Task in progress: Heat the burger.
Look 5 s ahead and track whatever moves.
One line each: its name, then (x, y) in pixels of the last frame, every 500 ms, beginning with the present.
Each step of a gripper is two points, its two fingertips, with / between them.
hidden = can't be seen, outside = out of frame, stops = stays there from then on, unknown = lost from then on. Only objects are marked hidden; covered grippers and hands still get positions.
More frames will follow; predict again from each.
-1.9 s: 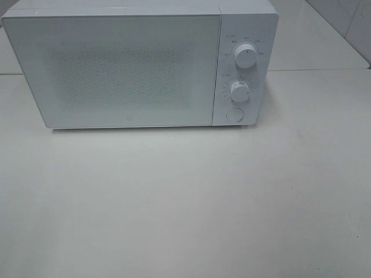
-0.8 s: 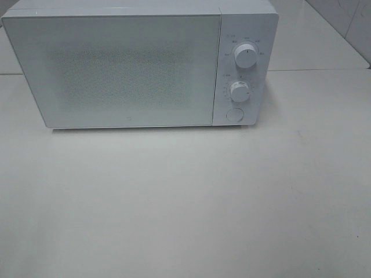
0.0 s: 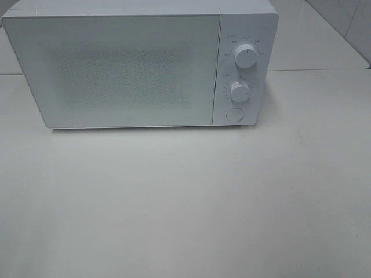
black robot gripper: outside outside outside outside (338, 66)/(342, 62) (333, 101)/(337, 98) (289, 121)/(293, 119) (258, 128)/(262, 127) (258, 127)/(261, 128) (257, 127)/(260, 130) (254, 124)/(256, 128)

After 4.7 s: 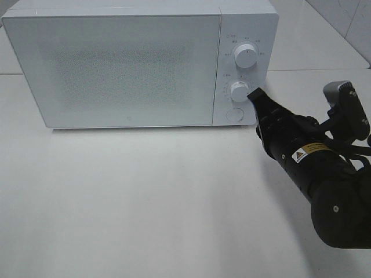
white microwave door: (119, 72) (119, 72) (119, 72) (119, 72) (119, 72) (119, 72) (119, 72) (119, 72) (119, 72) (119, 72) (113, 89)
black robot gripper: (257, 127)/(260, 130) (252, 122)/(254, 127) (239, 122)/(240, 127) (232, 118)/(233, 122) (230, 114)/(231, 118) (229, 113)/(230, 118) (231, 113)/(232, 117) stops

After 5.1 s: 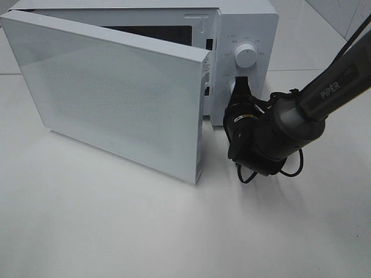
white microwave door: (111, 94) (73, 124) (48, 136) (41, 138) stops
black robot gripper: (231, 111)/(232, 115) (232, 110)/(233, 114) (236, 112)/(237, 117) (238, 119)/(241, 122) (227, 126)/(232, 129) (219, 147)/(229, 151) (227, 128)/(234, 144) (229, 105)/(233, 133) (213, 104)/(217, 132) (197, 102)/(202, 132) (168, 97)/(171, 127)

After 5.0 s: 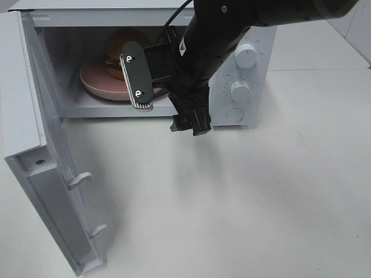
pink plate: (126, 76) (126, 76) (126, 76) (126, 76) (126, 76) (131, 78) (135, 77) (135, 84) (131, 98) (126, 101) (129, 97)
burger: (129, 54) (129, 54) (129, 54) (129, 54) (129, 54) (134, 57) (144, 58) (144, 63) (138, 74) (133, 74) (137, 68)
black robot gripper: (169, 98)/(172, 128) (156, 88)/(159, 116) (145, 86)/(147, 114) (146, 85)/(148, 112) (147, 85)/(149, 111) (147, 93)/(148, 100) (146, 93)/(147, 98) (147, 99)/(147, 105) (145, 115)/(146, 120) (143, 118)/(144, 124) (149, 116)/(151, 121)

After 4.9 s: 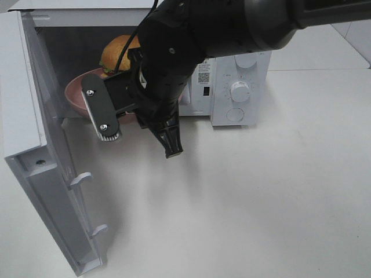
pink plate: (123, 95) (154, 106) (150, 129) (160, 145) (204, 145) (263, 150) (322, 152) (353, 147) (368, 138) (370, 139) (370, 146)
burger: (131, 67) (161, 76) (157, 92) (169, 104) (213, 101) (271, 107) (332, 114) (361, 116) hidden hidden hidden
black robot gripper: (143, 114)/(144, 119) (177, 124)/(179, 130) (185, 149)/(187, 155) (208, 162)/(210, 169) (251, 172)/(254, 180) (298, 194)/(302, 202) (349, 198)/(351, 205) (370, 194)/(370, 202) outside outside (370, 185)/(370, 192)

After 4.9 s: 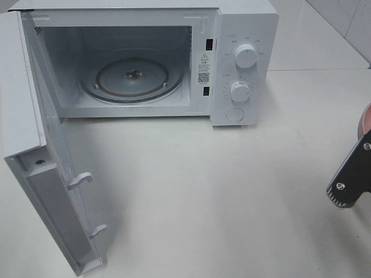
pink plate: (370, 142) (370, 162) hidden (370, 200) stops
black robot gripper: (370, 182)/(370, 190) (370, 194)/(370, 201) (370, 201)/(368, 208) (365, 205)/(362, 214) (365, 196)/(355, 215) (350, 179)/(347, 208) (365, 174)/(366, 203) outside outside outside outside

